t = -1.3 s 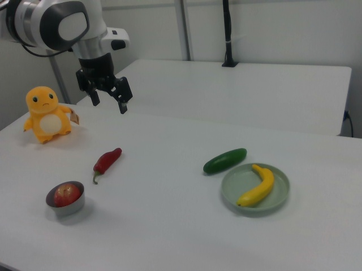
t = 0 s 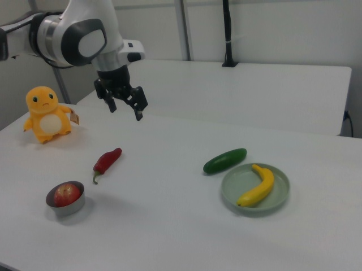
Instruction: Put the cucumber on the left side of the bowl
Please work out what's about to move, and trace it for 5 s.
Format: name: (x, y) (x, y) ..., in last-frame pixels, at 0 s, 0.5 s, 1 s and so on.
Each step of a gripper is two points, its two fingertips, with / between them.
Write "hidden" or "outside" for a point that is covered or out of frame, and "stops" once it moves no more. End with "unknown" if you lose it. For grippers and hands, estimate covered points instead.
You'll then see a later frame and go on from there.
green cucumber: (225, 161) (225, 161) (225, 161) (225, 161) (225, 161) (226, 161) (226, 161) (205, 149) (177, 134) (150, 119) (113, 133)
gripper: (140, 119)/(116, 112) (163, 117)/(140, 110) (185, 121)/(162, 113) (207, 131)/(185, 124) (223, 146)/(201, 139) (235, 159)/(214, 152) (235, 165)/(217, 159) (231, 163)/(221, 160) (219, 136)/(209, 132) (164, 119)/(153, 116) (102, 126)/(90, 123)

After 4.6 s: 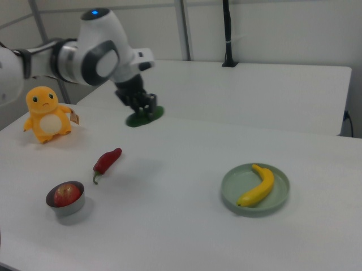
green cucumber: (145, 116) (106, 137) (67, 157) (45, 173) (46, 183) (46, 188) stops
gripper: (151, 119)/(140, 116) (93, 129)/(82, 126) (58, 160)/(47, 159) (52, 178)/(42, 177) (53, 181)/(42, 180) (57, 178)/(37, 176) (60, 153)/(42, 151) (82, 125)/(62, 121) (107, 117)/(84, 110) (120, 112)/(93, 109) unknown

